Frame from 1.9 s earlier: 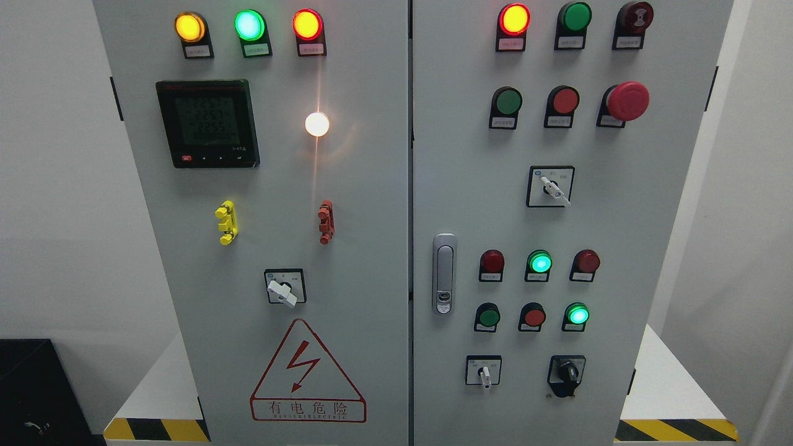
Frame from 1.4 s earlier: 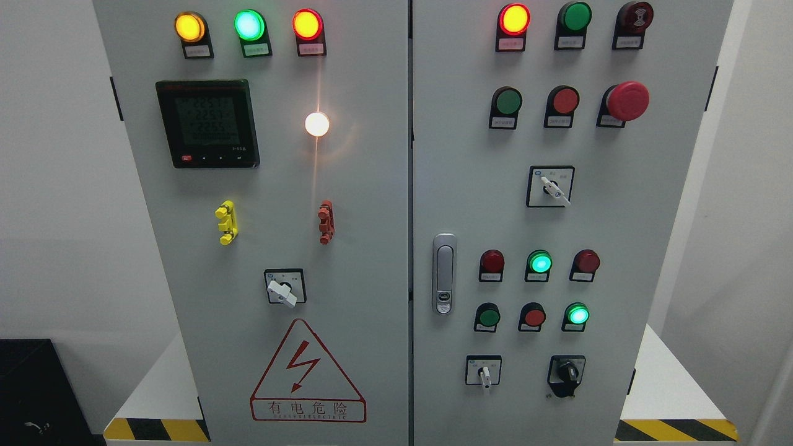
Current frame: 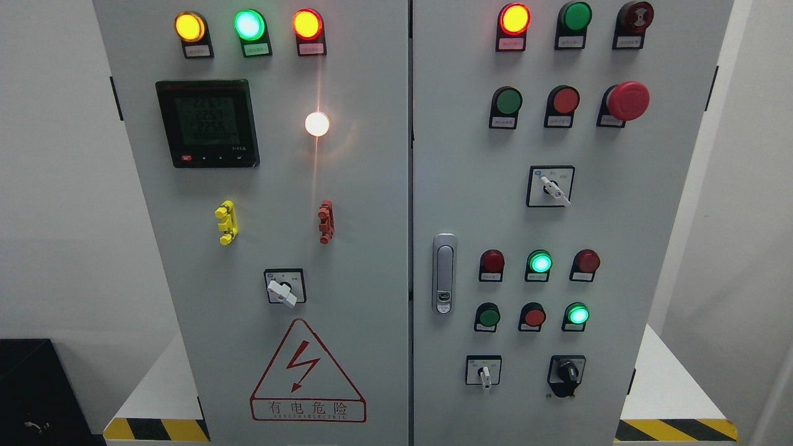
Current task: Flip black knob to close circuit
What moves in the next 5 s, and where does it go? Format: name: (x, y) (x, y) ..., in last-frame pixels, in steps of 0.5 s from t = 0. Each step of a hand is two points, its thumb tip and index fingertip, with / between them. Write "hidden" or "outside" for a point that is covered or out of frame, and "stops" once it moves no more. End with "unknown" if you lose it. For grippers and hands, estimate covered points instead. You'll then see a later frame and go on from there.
right robot hand: outside outside outside outside outside outside outside outside (546, 432)/(597, 434) (541, 413)/(592, 416) (541, 403)/(590, 405)

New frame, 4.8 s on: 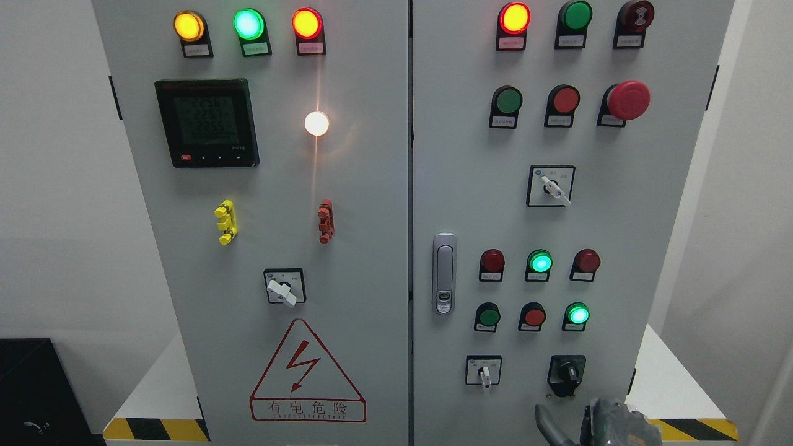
right robot hand: (539, 406)/(589, 409) (544, 398)/(592, 400) (550, 389)/(600, 394) (558, 388)/(607, 393) (563, 389)/(613, 392) (569, 391)/(619, 392) (575, 393)/(624, 391) (574, 392)/(624, 391) (571, 390)/(621, 392) (564, 390)/(615, 396) (556, 394)/(606, 400)

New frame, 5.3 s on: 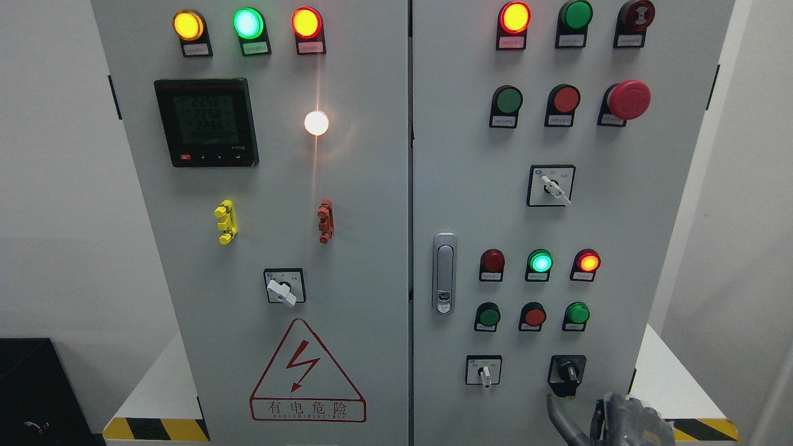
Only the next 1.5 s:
right robot hand: (551, 396)/(601, 403) (561, 407)/(605, 418) (571, 417)/(610, 433) (579, 425)/(613, 445)

